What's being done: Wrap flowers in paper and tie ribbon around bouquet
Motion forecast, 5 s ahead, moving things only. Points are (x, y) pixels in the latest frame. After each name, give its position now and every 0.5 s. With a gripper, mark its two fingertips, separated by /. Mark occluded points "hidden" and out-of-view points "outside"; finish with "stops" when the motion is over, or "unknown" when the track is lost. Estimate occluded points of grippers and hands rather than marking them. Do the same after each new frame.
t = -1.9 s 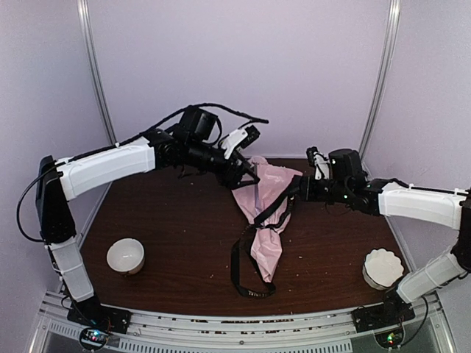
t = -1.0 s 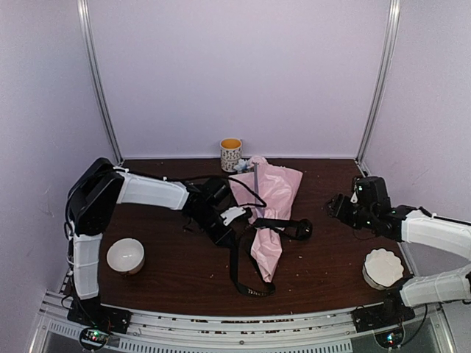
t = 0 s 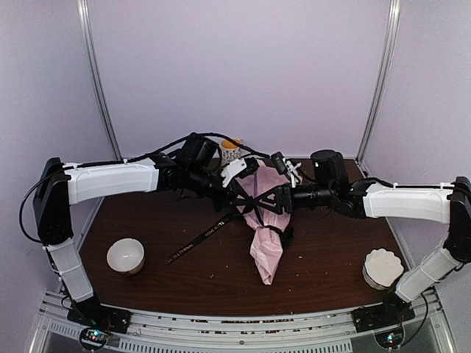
black printed ribbon: (241, 224) (243, 227) (246, 229) (250, 230) (254, 231) (258, 234) (261, 235) (261, 237) (262, 238) (263, 238) (265, 228)
robot's left gripper: (251, 202)/(251, 202) (262, 210)/(262, 210) (267, 207)/(267, 207) (268, 204)/(268, 204) (248, 194)/(250, 208) (265, 210)/(263, 228) (274, 210)/(272, 222) (274, 215)/(274, 215) (268, 218)/(268, 218) (267, 217)/(267, 217) (262, 218)/(262, 218)
robot's right gripper: (254, 201)/(261, 198) (258, 226)/(263, 223) (256, 219)/(264, 218) (259, 208)/(259, 208) (263, 207)/(263, 207) (263, 207)/(263, 207) (263, 210)/(263, 210) (270, 216)/(276, 214) (304, 228)/(315, 227) (300, 237)/(300, 237) (326, 187)/(326, 187)

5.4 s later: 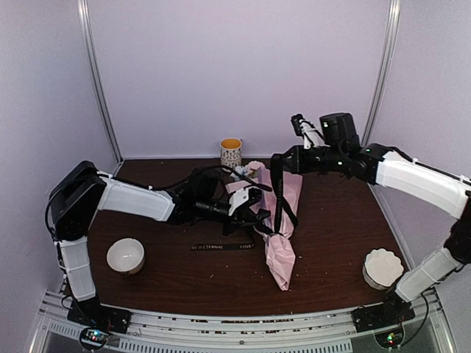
pink paper-wrapped bouquet: (273, 213) (270, 214) (270, 214) (270, 214) (269, 214) (268, 213) (268, 213) (267, 213) (266, 213) (262, 213) (261, 213)
black printed ribbon: (266, 219) (255, 232) (255, 235) (255, 235) (254, 234) (253, 232) (254, 232) (254, 231) (250, 227) (242, 223) (246, 223)
robot's left gripper: (262, 222)/(262, 223) (264, 226)/(264, 226) (264, 223)/(264, 223) (265, 222)/(265, 222) (262, 216)/(262, 232) (229, 204)/(233, 213) (241, 220)/(243, 237) (245, 230)/(245, 231) (220, 205)/(220, 205) (195, 168)/(195, 168) (218, 184)/(218, 184)
robot's right gripper: (279, 160)/(279, 160) (236, 180)/(248, 177) (264, 209)/(272, 204) (259, 214)/(266, 209) (265, 214)/(265, 214) (268, 215)/(268, 215) (269, 214)/(269, 214) (271, 214)/(271, 214) (279, 208)/(279, 208) stops

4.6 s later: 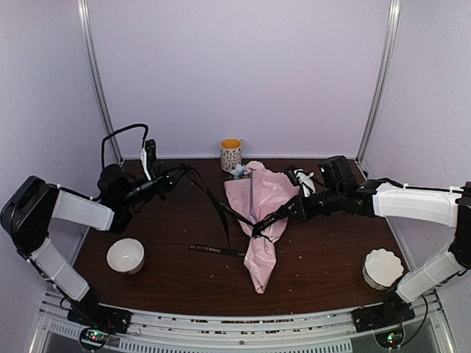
black printed ribbon: (240, 221) (249, 226) (258, 244) (261, 253) (258, 252) stops
robot's left gripper: (187, 166)/(187, 166) (236, 198)/(236, 198) (292, 235)/(292, 235) (286, 233)/(281, 254) (241, 192)/(247, 209) (246, 203)/(252, 218) (252, 211)/(252, 211) (250, 211)/(250, 211) (250, 211)/(250, 211) (246, 212)/(246, 213) (239, 214)/(240, 217)
robot's right gripper: (280, 211)/(280, 211) (276, 208)/(276, 208) (265, 197)/(265, 197) (266, 200)/(266, 200) (257, 199)/(257, 199) (251, 201)/(251, 201) (248, 203)/(248, 203) (256, 201)/(262, 201) (254, 226)/(261, 225) (258, 224)/(258, 224) (267, 219)/(267, 219)

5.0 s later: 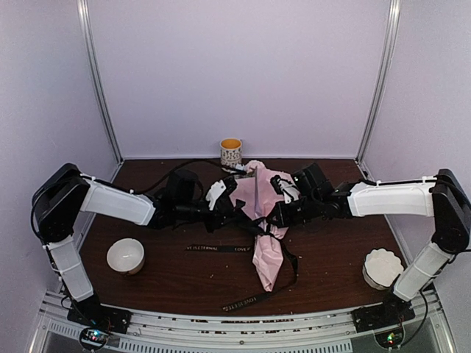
robot's left gripper: (237, 213)/(240, 217) (208, 202)/(222, 215) (244, 182)/(247, 211) (254, 223)/(252, 235) (258, 220)/(257, 229) (258, 222)/(258, 222) (256, 218)/(256, 219) (255, 219)/(255, 219) (255, 217)/(255, 217) (247, 213)/(249, 229) (234, 217)/(238, 233)
robot's right gripper: (267, 220)/(267, 220) (265, 219)/(265, 219) (264, 219)/(264, 219) (262, 220)/(262, 220) (260, 221)/(260, 221) (258, 222)/(260, 222) (262, 215)/(262, 215) (255, 223)/(258, 223) (254, 221)/(254, 221) (257, 223)/(257, 223) (260, 222)/(260, 222)

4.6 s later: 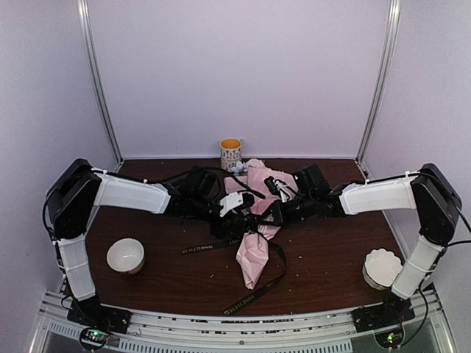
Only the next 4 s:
black printed ribbon: (250, 247) (250, 247) (250, 246) (250, 244) (257, 241) (260, 240) stops
robot's left gripper: (243, 216)/(245, 234) (234, 221)/(237, 231) (231, 227)/(231, 227) (224, 229)/(224, 229) (213, 234)/(213, 234) (212, 235)/(212, 235) (209, 237)/(209, 237) (211, 242)/(211, 242) (207, 218)/(216, 240)
robot's right gripper: (258, 221)/(258, 221) (260, 222)/(260, 222) (264, 221)/(264, 221) (270, 218)/(270, 218) (303, 238)/(303, 238) (314, 240)/(314, 240) (313, 240)/(313, 240) (317, 235)/(317, 235) (315, 186)/(335, 193)

